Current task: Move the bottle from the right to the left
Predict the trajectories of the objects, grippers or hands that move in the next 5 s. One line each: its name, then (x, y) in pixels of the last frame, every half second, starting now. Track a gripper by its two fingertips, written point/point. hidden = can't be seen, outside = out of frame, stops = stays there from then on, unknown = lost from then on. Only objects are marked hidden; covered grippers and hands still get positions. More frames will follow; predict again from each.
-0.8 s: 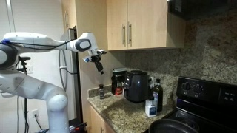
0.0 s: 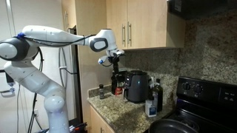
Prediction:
white bottle with blue label: (151, 108) (151, 108) (151, 108) (151, 108) (151, 108) (151, 108) (151, 108) (151, 107) (151, 107) (150, 107) (144, 109)
gripper: (119, 77)/(118, 72) (129, 82)/(130, 76) (135, 86)/(137, 80) (143, 92)/(147, 87) (146, 93)/(149, 88) (149, 97)/(153, 92) (150, 100)/(154, 95) (150, 101)/(154, 96) (151, 102)/(154, 99) (151, 101)/(153, 98) (146, 102)/(147, 100)

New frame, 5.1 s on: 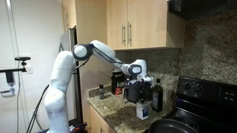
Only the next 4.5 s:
white bottle with blue label: (142, 110) (131, 109) (125, 106) (118, 104) (112, 100) (106, 96) (107, 95) stops
gripper: (143, 102)/(144, 100) (133, 102)/(132, 99) (130, 102)/(129, 99) (117, 94)/(114, 93) (116, 94)/(114, 93) (109, 91)/(106, 89) (110, 90)/(107, 89) (112, 90)/(109, 89) (113, 93)/(110, 92) (112, 86)/(109, 85)

